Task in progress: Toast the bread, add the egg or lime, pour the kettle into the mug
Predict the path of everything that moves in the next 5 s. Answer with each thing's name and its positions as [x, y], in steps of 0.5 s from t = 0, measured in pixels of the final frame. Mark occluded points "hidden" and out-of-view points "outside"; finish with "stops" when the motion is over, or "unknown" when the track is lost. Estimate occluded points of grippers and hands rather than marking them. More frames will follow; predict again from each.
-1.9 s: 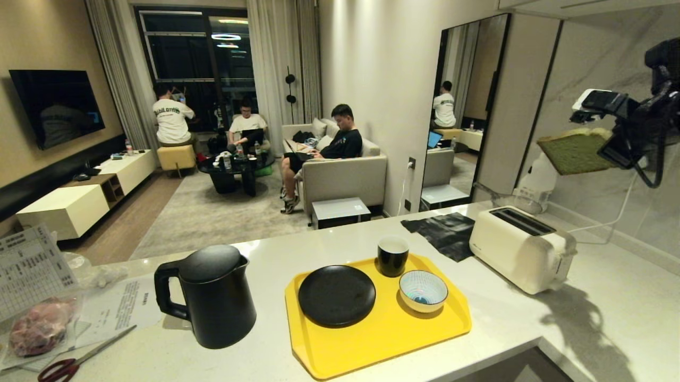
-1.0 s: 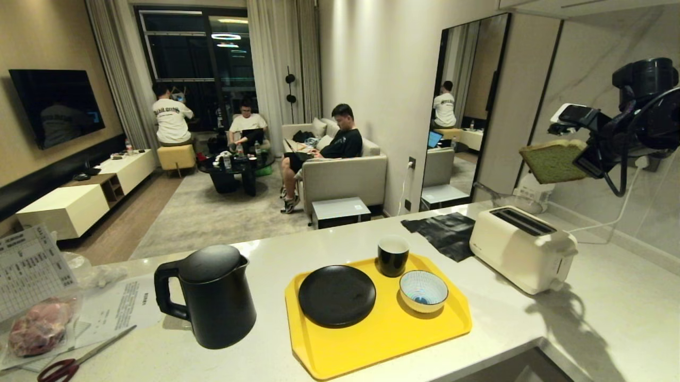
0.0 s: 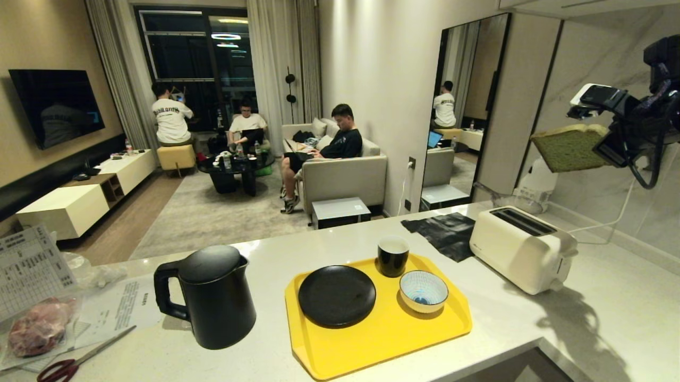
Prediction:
green bread slice: [572, 149] [576, 145] [589, 135] [600, 127] [601, 131] [603, 136] [606, 142] [614, 151] [617, 160] [614, 170] [610, 176]
cream toaster lever: [569, 253] [575, 249] [581, 247] [588, 243] [598, 240] [607, 237] [616, 234] [623, 233] stops
robot's right gripper: [610, 140] [615, 137] [636, 127] [641, 123] [640, 124] [643, 135] [648, 136] [654, 148] [661, 154] [658, 162] [651, 169]

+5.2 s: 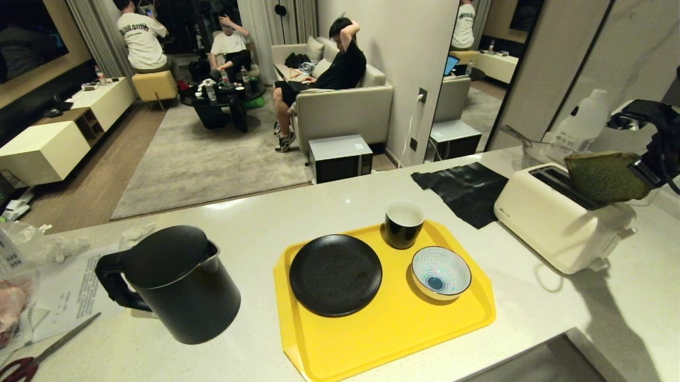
green bread slice: [608, 177] [606, 178] [605, 178] [605, 178] [605, 178] [596, 180] [585, 183] stops
robot's right gripper: [648, 169] [644, 173] [644, 174] [644, 174] [646, 173] [645, 173] [644, 173] [637, 164] [632, 168] [628, 165] [607, 156]

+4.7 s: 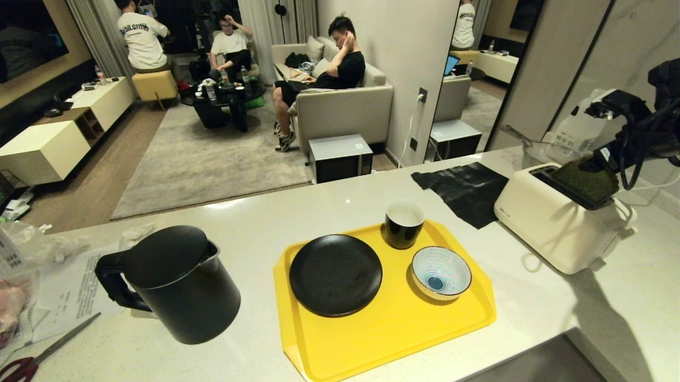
robot's right gripper: [614, 154] [601, 151] [596, 135] [619, 116] [645, 113] [669, 151] outside [678, 208] [660, 210] [648, 211] [628, 200]

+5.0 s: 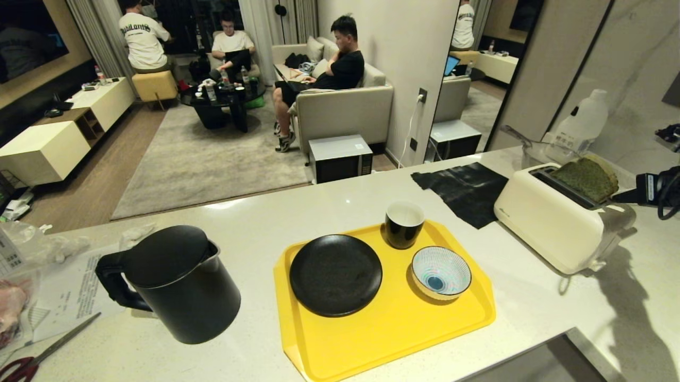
robot's right gripper: [628, 200] [617, 196] [607, 193] [640, 203] [666, 227] [672, 231] [666, 230] [657, 238] [655, 233] [650, 235] [645, 238]

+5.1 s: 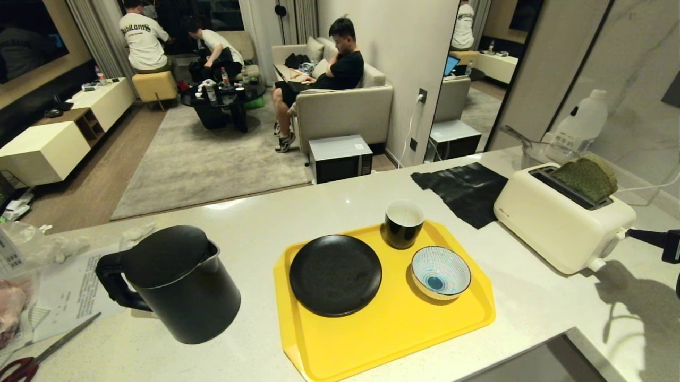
green bread slice: [584, 185] [584, 185] [583, 185] [578, 193] [572, 180] stops
cream toaster lever: [625, 232] [623, 233] [622, 235] [614, 243] [625, 234] stops
robot's right gripper: [643, 237] [637, 232] [634, 233] [631, 245] [623, 256] [629, 261] [654, 258] [669, 242] [679, 232] [666, 233] [676, 229]

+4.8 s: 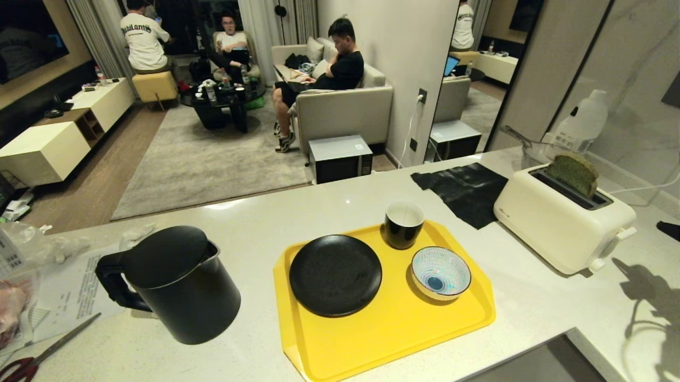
green bread slice: [572, 178] [572, 178] [572, 178] [572, 179] [570, 182] [568, 187] [565, 193] stops
cream toaster lever: [627, 232] [627, 232] [627, 232] [625, 234] [621, 237] [615, 243] [609, 248] [606, 251] stops
robot's right gripper: [672, 231] [673, 229] [656, 230] [642, 231] [636, 236] [630, 245] [625, 252] [620, 253] [617, 256] stops

